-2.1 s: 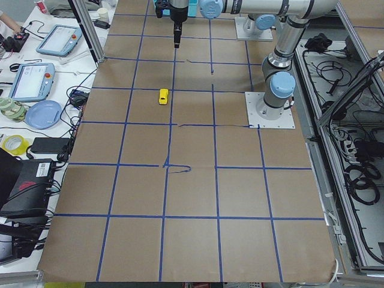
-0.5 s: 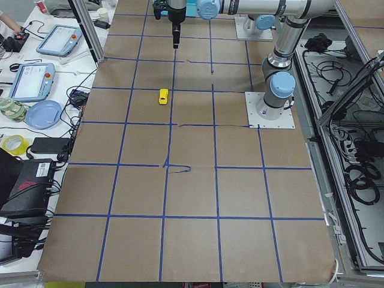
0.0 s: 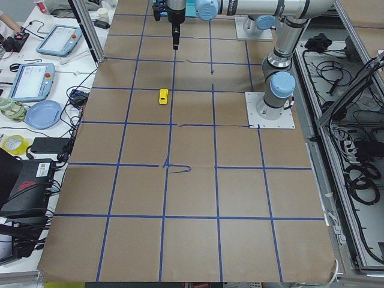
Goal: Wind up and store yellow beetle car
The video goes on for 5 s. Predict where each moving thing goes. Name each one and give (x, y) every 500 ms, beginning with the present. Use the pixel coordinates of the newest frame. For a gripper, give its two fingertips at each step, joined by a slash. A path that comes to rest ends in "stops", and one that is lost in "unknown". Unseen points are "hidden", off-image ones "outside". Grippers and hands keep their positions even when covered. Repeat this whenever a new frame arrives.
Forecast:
robot's left gripper: (176, 49)/(175, 37) (175, 49)/(175, 37) (173, 54)/(174, 42) (162, 61)/(169, 50) (155, 72)/(167, 64) (156, 84)/(171, 80) (155, 88)/(170, 86) (155, 90)/(170, 90) (156, 92)/(170, 92) (158, 93)/(170, 93) (160, 94)/(168, 94)

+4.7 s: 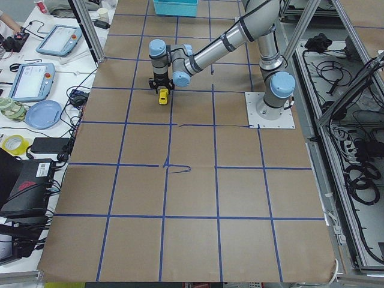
yellow beetle toy car: (163, 97) (162, 99) (162, 103) (162, 109) (163, 114) (163, 118) (166, 100) (169, 68) (172, 37) (172, 27) (172, 20)
robot's left gripper: (158, 93)/(170, 93) (160, 95)/(167, 96) (159, 100)/(166, 100) (159, 106)/(166, 106) (161, 112)/(168, 112) (161, 116)/(168, 116) (158, 115)/(170, 116) (157, 114)/(170, 115) (157, 114)/(170, 114) (157, 112)/(170, 113) (157, 94)/(170, 93)

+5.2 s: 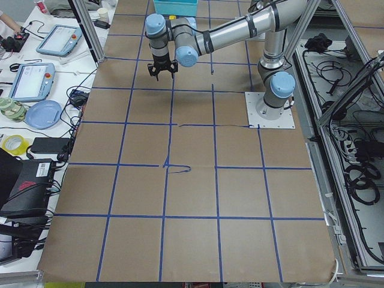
robot's left gripper: (159, 80)/(173, 77) (168, 47)/(181, 42) (173, 41)/(184, 33) (176, 42)/(182, 31) (177, 47)/(179, 35) (180, 47)/(180, 35) (181, 43)/(182, 31) stops
robot's right gripper: outside (182, 2)/outside (179, 8)/(167, 6) (178, 10)/(166, 9) (177, 12)/(165, 11) (179, 17)/(167, 16) (179, 19)/(168, 18) (178, 21)/(169, 20) (176, 20)/(170, 19) (173, 12)/(167, 11) outside

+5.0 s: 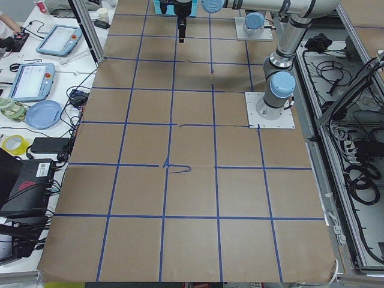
robot's right gripper: outside outside outside (183, 3)/(178, 3) (184, 2)/(177, 2) outside outside outside outside outside outside

